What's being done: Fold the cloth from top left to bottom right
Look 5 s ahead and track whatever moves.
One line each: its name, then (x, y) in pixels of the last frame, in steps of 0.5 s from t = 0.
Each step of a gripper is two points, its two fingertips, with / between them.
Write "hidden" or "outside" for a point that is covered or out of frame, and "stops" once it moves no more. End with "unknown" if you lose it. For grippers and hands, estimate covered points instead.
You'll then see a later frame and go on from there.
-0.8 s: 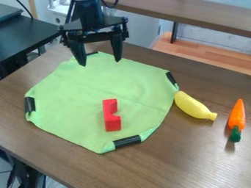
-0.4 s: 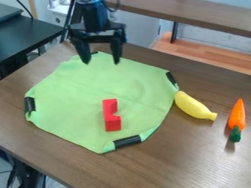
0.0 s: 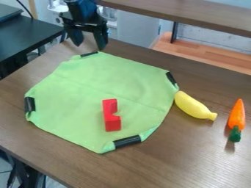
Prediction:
green cloth with black taped corners: (101, 100) (101, 100) (101, 100) (101, 100) (101, 100) (101, 101) (101, 101) (101, 101) (102, 103) (103, 108) (106, 116)
black robot gripper: (78, 46)/(101, 50) (73, 38)/(90, 48) (74, 40)/(89, 51) (77, 43)/(92, 54) (84, 48)/(96, 59) (89, 54)/(96, 61) (93, 59)/(97, 63) (96, 61)/(99, 64) (107, 63)/(110, 66) (120, 88)/(123, 91) (137, 127)/(141, 132)

